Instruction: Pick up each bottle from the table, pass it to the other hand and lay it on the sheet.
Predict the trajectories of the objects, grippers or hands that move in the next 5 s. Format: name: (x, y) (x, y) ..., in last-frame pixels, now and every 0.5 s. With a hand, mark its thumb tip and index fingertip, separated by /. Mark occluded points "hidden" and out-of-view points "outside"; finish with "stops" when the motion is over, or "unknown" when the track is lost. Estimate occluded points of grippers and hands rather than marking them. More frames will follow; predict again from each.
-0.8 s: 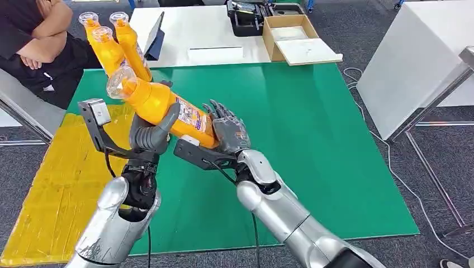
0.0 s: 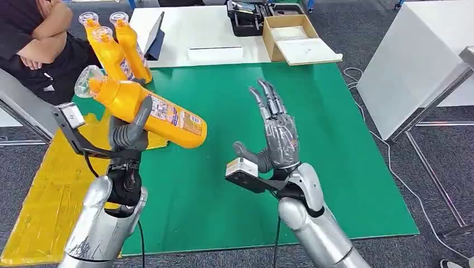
orange detergent bottle: (146, 110) (112, 120) (76, 106) (96, 131) (111, 160) (117, 169) (122, 172) (122, 177) (121, 177) (121, 176) (72, 166)
left robot hand: (148, 98)/(139, 81) (121, 110)/(104, 92) (103, 109)/(65, 76) (113, 143)/(98, 105) (125, 174)/(127, 138) (128, 184)/(132, 151) (119, 177)/(119, 148) (95, 157)/(96, 129) (100, 106)/(111, 73) (132, 69)/(143, 40) (137, 65)/(150, 38)
right robot hand: (237, 144)/(250, 89) (274, 161)/(292, 94) (297, 166)/(313, 104) (314, 177)/(321, 118) (317, 186)/(316, 128) (309, 189)/(305, 130) (306, 188)/(301, 130) (307, 187)/(306, 128) (311, 135)/(310, 81) (308, 93)/(304, 49) (294, 80)/(288, 42)
human hand on the left: outside outside outside outside outside (56, 33)/(54, 32) (64, 85)/(68, 96) (61, 131)/(59, 145) (63, 142)/(63, 152) (90, 150)/(75, 168) (52, 145)/(48, 170)
human hand on the right: (41, 57)/(40, 67) (41, 57)/(40, 67) (41, 57)/(40, 67) (42, 58)/(41, 68) (43, 60)/(41, 70) (59, 59)/(61, 69) (83, 54)/(90, 66) outside outside outside outside

